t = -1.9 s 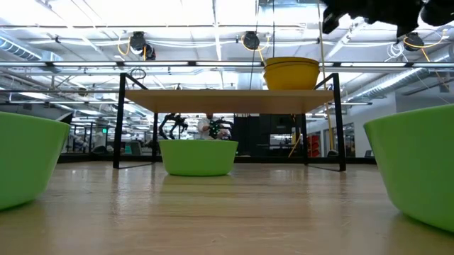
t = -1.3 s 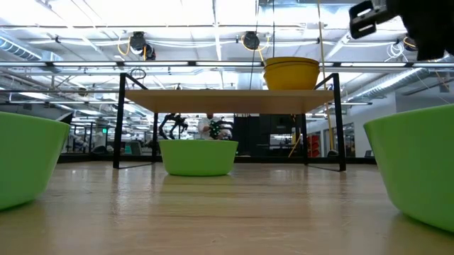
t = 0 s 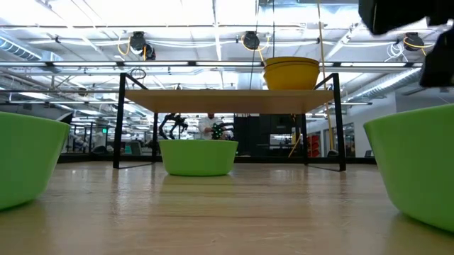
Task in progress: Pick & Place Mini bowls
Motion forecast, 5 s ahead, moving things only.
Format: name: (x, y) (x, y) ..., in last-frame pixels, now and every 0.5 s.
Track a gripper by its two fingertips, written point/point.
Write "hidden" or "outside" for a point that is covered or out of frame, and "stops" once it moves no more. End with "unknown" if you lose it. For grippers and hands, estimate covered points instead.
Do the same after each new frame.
green mini bowl: (436, 167) (446, 164) (450, 163) (448, 152) (437, 99) (425, 46) (402, 15) (362, 17) (322, 19) (293, 21) (276, 25)
robot's left gripper: outside outside outside outside outside outside outside outside (256, 10)/outside (258, 26)/(276, 10) (260, 30)/(261, 29)

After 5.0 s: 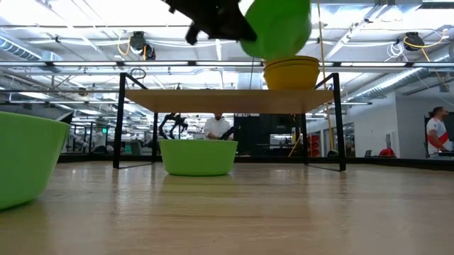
green mini bowl: (276, 25) (206, 4) (192, 44) (178, 73) (178, 83) stops
robot's left gripper: (260, 30)/(261, 29) (202, 5)/(202, 4) (176, 54)/(176, 54) (159, 81)/(159, 81) (156, 90)/(158, 89) (156, 83)/(158, 82) (171, 27)/(179, 13) outside outside outside outside
robot's right gripper: outside outside/(335, 1) outside outside outside outside (431, 2)/(430, 2) (431, 2)/(430, 2) outside outside outside

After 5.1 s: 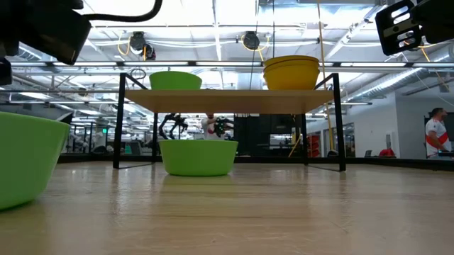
green mini bowl: (13, 159) (13, 159) (13, 159) (13, 159) (4, 159) hidden hidden hidden hidden (185, 63) (185, 64)
robot's left gripper: outside outside outside outside outside (134, 20)/(134, 19) outside outside (165, 30)/(165, 29) (168, 59)/(168, 59) (169, 58)/(169, 58)
robot's right gripper: outside outside outside outside outside (427, 1)/(427, 1) (427, 1)/(427, 1) (418, 5)/(418, 5) (409, 13)/(408, 13) (411, 21)/(410, 22) (411, 22)/(411, 22)

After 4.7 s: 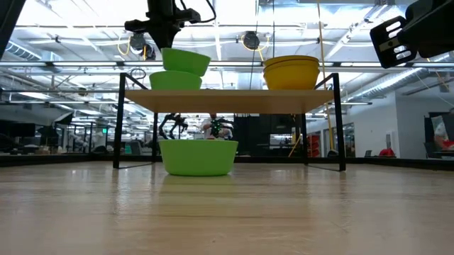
green mini bowl: (185, 63) (184, 65) (183, 67) (182, 69) (182, 69) (182, 70) (181, 72) (181, 72) (181, 76) stops
robot's left gripper: (168, 59)/(168, 59) (166, 63)/(166, 63) (163, 67)/(163, 67) (162, 67)/(163, 67) (162, 67)/(163, 67) (162, 68)/(163, 67) (162, 68)/(162, 68) (162, 68)/(163, 68) (159, 68)/(167, 67) (157, 32)/(167, 24) outside

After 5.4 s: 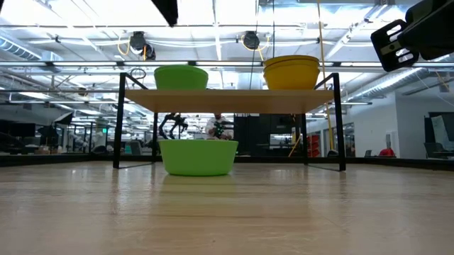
green mini bowl: (199, 157) (199, 157) (199, 157) (199, 157) (194, 157) (187, 158) (187, 158) (187, 158) (165, 157) (124, 157) (128, 157)
robot's left gripper: (176, 21)/(174, 11) (187, 79)/(182, 77) (209, 108)/(206, 106) (195, 155)/(192, 158) (192, 161)/(188, 157) (197, 95)/(194, 83) (156, 119)/(164, 113) (156, 131)/(170, 122) (138, 151)/(154, 146) (91, 155)/(108, 155) (89, 154)/(105, 154)

